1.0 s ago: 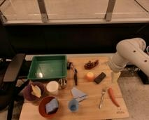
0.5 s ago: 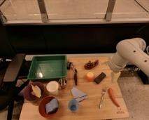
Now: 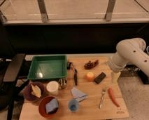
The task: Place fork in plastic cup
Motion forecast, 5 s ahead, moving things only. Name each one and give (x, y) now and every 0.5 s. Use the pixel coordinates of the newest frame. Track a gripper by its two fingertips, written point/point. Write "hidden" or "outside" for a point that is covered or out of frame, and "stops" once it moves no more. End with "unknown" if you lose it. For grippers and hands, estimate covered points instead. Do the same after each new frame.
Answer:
robot's right gripper: (112, 81)/(102, 66) (112, 81)/(102, 66) (112, 81)/(102, 66) (112, 82)/(101, 67) (107, 86)/(93, 73) (109, 93)/(96, 80) (109, 93)/(96, 79) (107, 95)/(94, 83) (107, 98)/(95, 86) (107, 102)/(95, 89) (105, 102)/(96, 92)

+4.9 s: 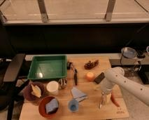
metal fork: (102, 98) (102, 97) (101, 94) (98, 89) (94, 85) (92, 84) (89, 85) (80, 93) (76, 97) (75, 98) (75, 100)
red sausage: (113, 98) (115, 99) (116, 100) stops
robot's right gripper: (106, 103)/(95, 91) (101, 99)/(98, 95) (101, 97)/(100, 96) (100, 90)/(99, 90) (92, 85)/(91, 84) (92, 85)/(92, 84) (89, 86)/(88, 85) (80, 92)/(79, 92) (78, 95)/(77, 94) (77, 98)/(76, 97) (76, 100)/(75, 99)

